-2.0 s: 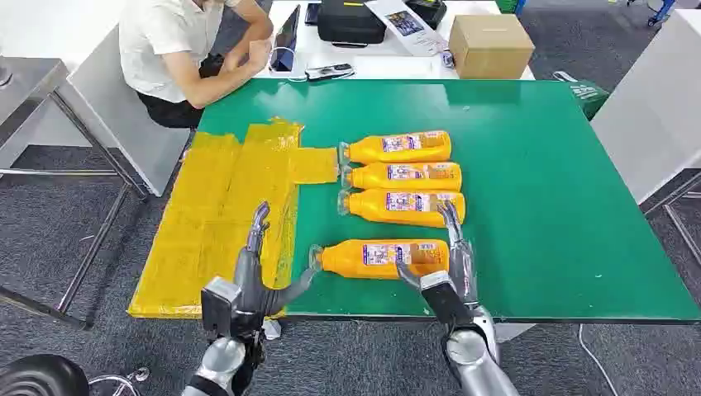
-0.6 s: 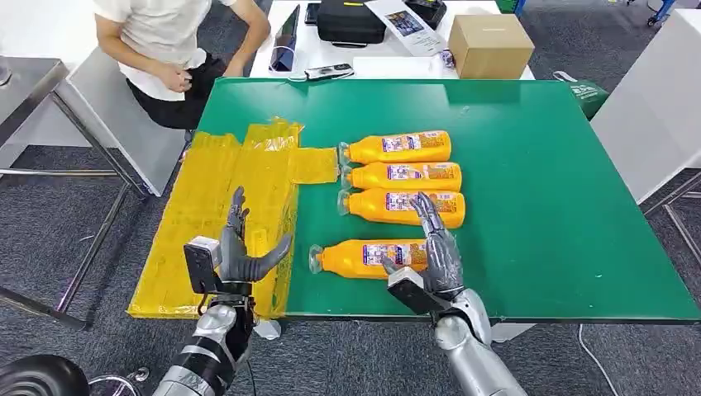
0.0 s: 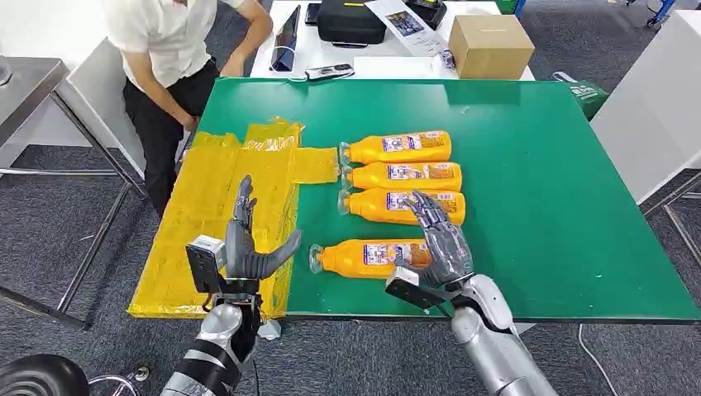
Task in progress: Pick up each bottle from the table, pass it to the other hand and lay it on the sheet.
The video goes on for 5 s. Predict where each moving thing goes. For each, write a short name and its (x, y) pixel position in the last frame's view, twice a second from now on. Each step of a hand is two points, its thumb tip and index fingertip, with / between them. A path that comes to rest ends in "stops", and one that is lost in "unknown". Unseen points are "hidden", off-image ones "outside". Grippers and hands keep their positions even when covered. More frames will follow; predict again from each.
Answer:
orange juice bottle: (383, 259) (383, 259) (384, 263) (390, 256) (389, 255) (391, 249) (392, 247) (393, 240) (399, 234) (360, 239) (326, 254)
tablet: (285, 39) (285, 39) (285, 39) (285, 39) (286, 39) (294, 36) stops
left robot hand: (300, 230)/(249, 176) (309, 232)/(260, 173) (315, 230)/(266, 170) (315, 230)/(266, 170) (317, 231)/(267, 171) (317, 229)/(268, 168) (316, 227)/(267, 167) (307, 235)/(267, 188) (310, 264)/(277, 224) (336, 280)/(305, 240) (339, 265)/(311, 220)
right robot hand: (395, 259)/(404, 198) (401, 272)/(400, 209) (403, 280)/(393, 225) (410, 275)/(412, 220) (411, 273)/(410, 218) (415, 268)/(410, 225) (417, 266)/(410, 228) (419, 267)/(416, 227) (419, 273)/(424, 228) (382, 281)/(390, 233) (353, 296)/(357, 244)
human hand on the left: (198, 121)/(195, 132) (192, 144)/(186, 155) (196, 150)/(191, 161) (196, 138)/(189, 153) (261, 60)/(275, 70) (279, 58)/(293, 68) (271, 61)/(278, 70) (268, 63)/(276, 70) (270, 71)/(280, 75) (269, 68)/(276, 74) (290, 53)/(299, 54)
human hand on the right: (230, 70)/(221, 78) (237, 71)/(229, 79) (238, 70)/(229, 79) (237, 70)/(227, 78) (269, 8)/(279, 8) (269, 20)/(280, 15) (226, 42)/(226, 45) (209, 60)/(206, 68) (258, 65)/(270, 70) (268, 54)/(283, 53) (285, 27)/(297, 26)

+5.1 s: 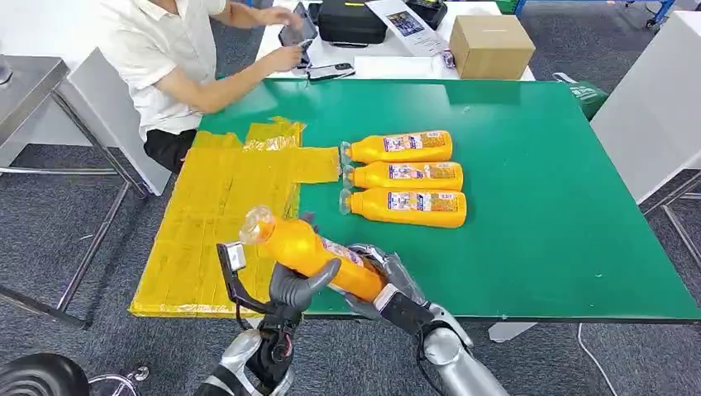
orange juice bottle: (320, 257) (316, 255) (309, 252) (290, 238) (273, 222) (263, 230) (263, 229) (264, 230) (269, 236) (269, 235) (251, 154)
orange juice bottle: (405, 207) (405, 207) (405, 207) (405, 207) (405, 207) (405, 207) (405, 207) (412, 214) (423, 254) stops
black and silver handheld device: (330, 72) (332, 67) (333, 66) (340, 62) (340, 58) stops
left robot hand: (338, 260)/(311, 214) (329, 253)/(304, 207) (319, 244)/(304, 208) (299, 236)/(282, 200) (298, 239)/(275, 192) (294, 241)/(285, 201) (295, 240)/(281, 200) (298, 242)/(285, 203) (315, 256)/(305, 186) (325, 238)/(294, 161) (336, 239)/(290, 162)
right robot hand: (348, 300)/(350, 246) (342, 303)/(347, 244) (337, 310)/(349, 236) (352, 295)/(370, 229) (403, 244)/(456, 203) (421, 235)/(462, 212) (411, 239)/(449, 214) (412, 243)/(449, 220) (415, 249)/(455, 226) (407, 253)/(469, 202) (415, 260)/(444, 203)
human hand on the left: (296, 49)/(305, 49) (325, 40)/(333, 45) (326, 41)/(333, 45) (324, 29)/(330, 40) (334, 45)/(343, 57) (332, 50)/(344, 55) (334, 147)/(342, 161) (365, 197)/(369, 216) (370, 228)/(373, 252) (315, 201)/(309, 233) (275, 140)/(266, 161)
human hand on the right: (289, 21)/(301, 21) (303, 5)/(313, 8) (308, 10)/(318, 16) (333, 35)/(345, 47) (330, 35)/(339, 46) (342, 44)/(354, 50) (238, 82)/(238, 93) (198, 124)/(192, 140) (197, 119)/(189, 133) (203, 116)/(196, 129) (190, 115)/(182, 126)

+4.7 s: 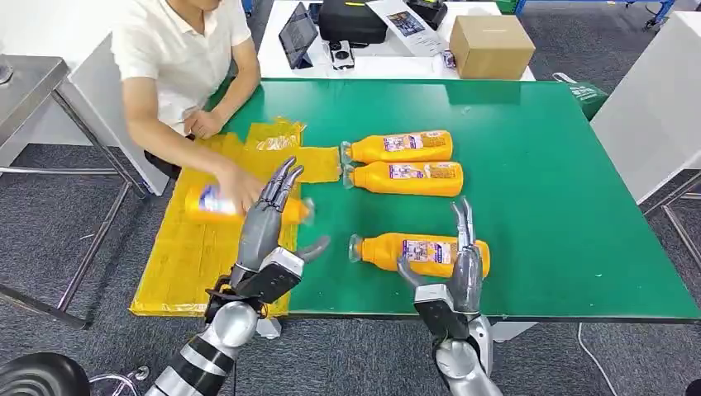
orange juice bottle: (246, 206) (254, 119) stops
orange juice bottle: (423, 254) (423, 253) (424, 244) (424, 245) (424, 245) (420, 243) (416, 240) (404, 243) (399, 247) (406, 250) (414, 253)
left robot hand: (329, 238)/(295, 159) (341, 240)/(287, 164) (348, 243)/(296, 166) (354, 243)/(303, 164) (363, 243)/(319, 162) (369, 244)/(328, 158) (375, 245)/(337, 155) (379, 243)/(338, 154) (379, 267)/(337, 171) (342, 282)/(295, 200) (305, 291)/(253, 229)
right robot hand: (401, 258)/(456, 203) (424, 261)/(436, 202) (423, 276)/(436, 217) (425, 273)/(436, 221) (425, 269)/(445, 218) (430, 264)/(446, 218) (436, 259)/(448, 218) (431, 264)/(439, 222) (429, 269)/(436, 228) (440, 281)/(445, 238) (451, 292)/(455, 248)
human hand on the left: (266, 188)/(259, 211) (280, 108)/(272, 128) (292, 133)/(295, 142) (291, 137)/(296, 143) (292, 138)/(296, 145) (291, 138)/(295, 145) (290, 138)/(294, 144) (290, 137)/(293, 144) (290, 135)/(294, 143) stops

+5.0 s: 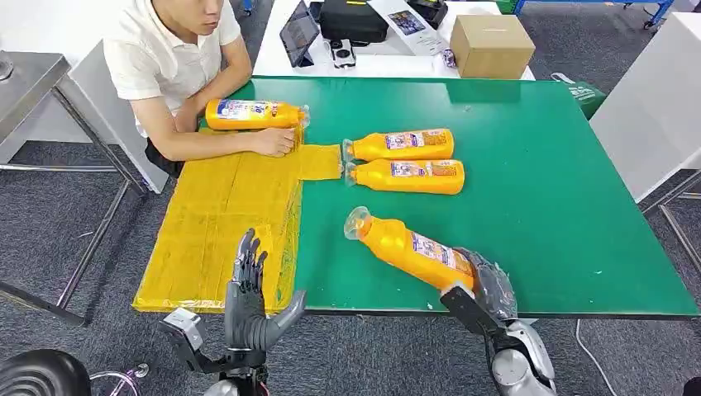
orange juice bottle: (414, 253) (412, 249) (366, 259) (334, 263) (315, 262) (306, 253) (289, 245) (254, 237) (242, 238) (246, 237) (249, 229)
orange juice bottle: (406, 176) (406, 176) (406, 176) (406, 176) (406, 176) (406, 176) (406, 176) (406, 176) (408, 177) (418, 203) (432, 249)
left robot hand: (305, 291)/(253, 229) (308, 303)/(275, 241) (326, 307)/(294, 260) (336, 292)/(315, 236) (339, 282)/(319, 222) (337, 267)/(319, 222) (319, 254)/(301, 219) (289, 245)/(262, 217) (270, 248)/(246, 218) (262, 251)/(252, 212) (260, 253)/(263, 202)
right robot hand: (451, 292)/(455, 248) (450, 293)/(453, 245) (402, 297)/(406, 242) (372, 300)/(375, 244) (356, 300)/(358, 245) (339, 298)/(344, 244) (321, 305)/(329, 238) (320, 324)/(332, 247) (348, 311)/(373, 240) (366, 287)/(403, 224) (357, 289)/(396, 226)
human hand on the left: (290, 131)/(295, 139) (291, 131)/(295, 139) (291, 131)/(296, 139) (291, 131)/(296, 139) (291, 131)/(296, 139) (291, 132)/(296, 140) (291, 132)/(296, 140) (301, 120)/(307, 129) (346, 135)/(354, 148) (391, 181)/(397, 200) (395, 222)/(401, 246)
human hand on the right: (181, 116)/(176, 129) (181, 116)/(176, 129) (181, 116)/(176, 129) (181, 116)/(176, 129) (181, 116)/(176, 129) (181, 116)/(176, 129) (181, 116)/(176, 129) (177, 124)/(175, 140) (175, 130)/(174, 147) (174, 132)/(173, 149) (171, 137)/(169, 153)

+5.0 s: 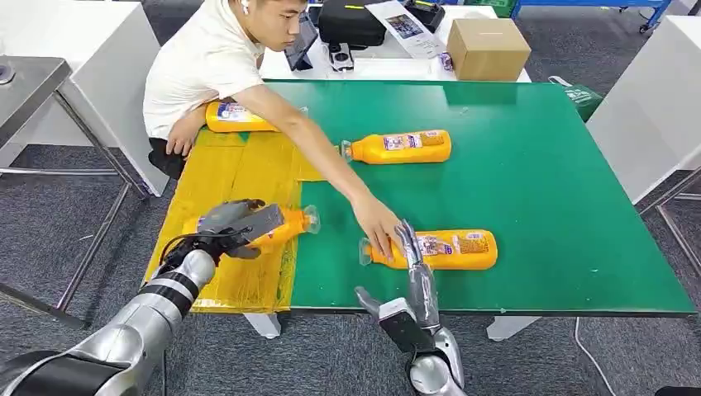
orange juice bottle: (249, 229) (253, 234) (253, 234) (253, 224) (253, 213) (252, 170) (252, 143) stops
left robot hand: (260, 253)/(263, 202) (262, 258)/(267, 201) (271, 254)/(263, 194) (287, 250)/(263, 184) (303, 246)/(263, 174) (319, 258)/(269, 185) (329, 265)/(279, 190) (337, 263)/(289, 186) (345, 266)/(298, 188) (350, 273)/(306, 194) (352, 277)/(312, 196)
right robot hand: (357, 289)/(396, 226) (358, 290)/(396, 226) (364, 291)/(403, 232) (371, 292)/(412, 233) (379, 294)/(421, 234) (417, 277)/(452, 218) (438, 262)/(459, 203) (432, 264)/(439, 206) (427, 263)/(431, 208) (426, 260)/(434, 206) (431, 260)/(443, 211)
human hand on the left: (395, 222)/(401, 246) (406, 217)/(403, 235) (282, 129)/(287, 137) (256, 153)/(256, 165) (231, 176)/(226, 193) (216, 147)/(217, 159) (217, 154)/(222, 162) (223, 175)/(228, 182) (226, 174)/(232, 180) stops

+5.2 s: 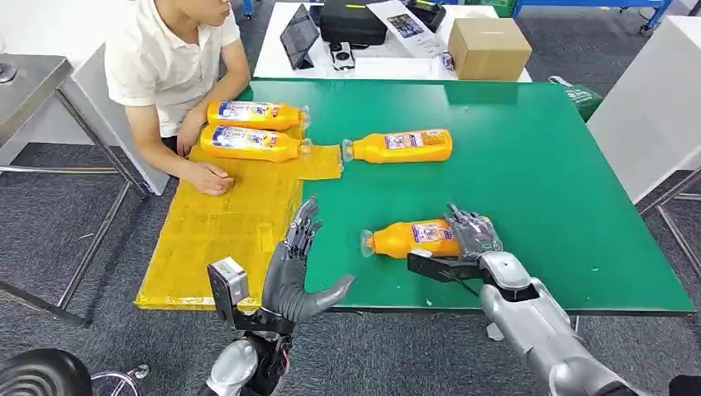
orange juice bottle: (430, 237) (429, 233) (400, 239) (372, 246) (352, 252) (334, 259) (325, 257) (320, 253) (294, 240) (255, 215) (255, 217)
left robot hand: (353, 277)/(314, 197) (346, 268)/(311, 190) (345, 281)/(313, 222) (343, 295)/(314, 254) (343, 288)/(316, 252) (343, 277)/(318, 242) (341, 265)/(324, 228) (338, 257)/(317, 222) (312, 236)/(284, 205) (288, 223)/(254, 184) (287, 225)/(286, 187)
right robot hand: (434, 259)/(446, 213) (436, 255)/(447, 214) (409, 269)/(420, 225) (382, 283)/(392, 236) (358, 293)/(373, 245) (336, 303)/(355, 253) (326, 305)/(346, 252) (322, 307)/(341, 237) (339, 282)/(369, 216) (420, 246)/(474, 186) (472, 242)/(516, 180)
human hand on the left: (228, 174)/(233, 180) (229, 174)/(234, 180) (224, 173)/(230, 180) (220, 173)/(225, 180) (220, 172)/(225, 180) (221, 172)/(226, 179) (221, 172)/(227, 178) (231, 158)/(237, 165) (289, 110)/(297, 116) (362, 131)/(377, 126) (383, 137)/(398, 129)

